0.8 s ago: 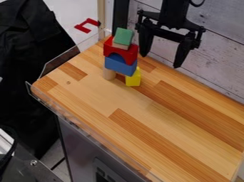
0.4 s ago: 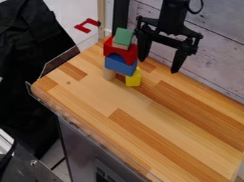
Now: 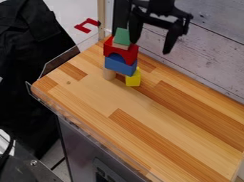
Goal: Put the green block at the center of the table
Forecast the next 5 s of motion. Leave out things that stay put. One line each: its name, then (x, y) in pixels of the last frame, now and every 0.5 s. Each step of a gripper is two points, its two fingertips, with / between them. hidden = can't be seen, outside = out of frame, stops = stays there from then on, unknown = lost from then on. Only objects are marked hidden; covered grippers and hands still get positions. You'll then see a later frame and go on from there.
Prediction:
green wooden block: (124, 36) (124, 36) (124, 36) (124, 37) (124, 37) (124, 36) (126, 34) (129, 31) (157, 54) (188, 84) (196, 109)
black robot gripper: (134, 43)/(165, 53) (119, 28)/(150, 36) (108, 21)/(139, 27) (106, 26)/(136, 32) (107, 34)/(136, 40) (111, 35)/(134, 40) (115, 33)/(136, 38) (119, 32)/(138, 36) (146, 53)/(166, 59) (178, 81)/(198, 90) (186, 107)/(206, 116)

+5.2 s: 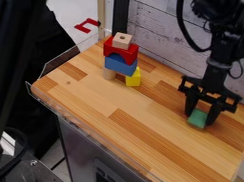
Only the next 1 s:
black robot gripper: (188, 116)/(208, 125) (183, 112)/(208, 124) (180, 83)/(212, 97)

